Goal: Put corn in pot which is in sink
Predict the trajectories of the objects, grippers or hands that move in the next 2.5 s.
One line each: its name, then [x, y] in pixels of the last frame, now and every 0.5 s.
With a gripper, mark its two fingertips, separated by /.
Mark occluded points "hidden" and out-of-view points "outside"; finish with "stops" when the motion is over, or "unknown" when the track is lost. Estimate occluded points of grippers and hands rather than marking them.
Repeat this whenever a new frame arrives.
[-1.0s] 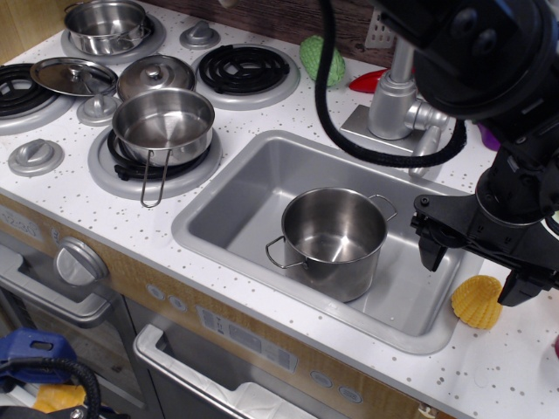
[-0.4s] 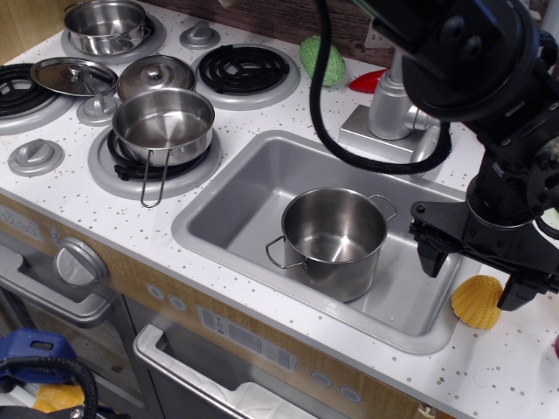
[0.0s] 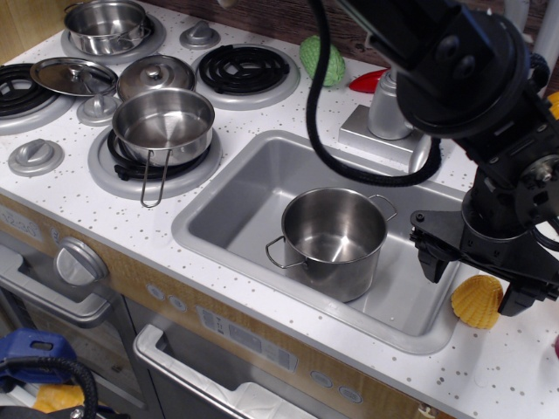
yellow toy corn: [477, 301] [469, 297] [452, 280] [419, 245] [359, 215] [323, 204]
black robot gripper: [433, 280]/[506, 313] [432, 293]/[496, 319] [423, 279]/[475, 304] [392, 241]/[439, 271] [337, 208]/[376, 236] [305, 196]/[338, 224]

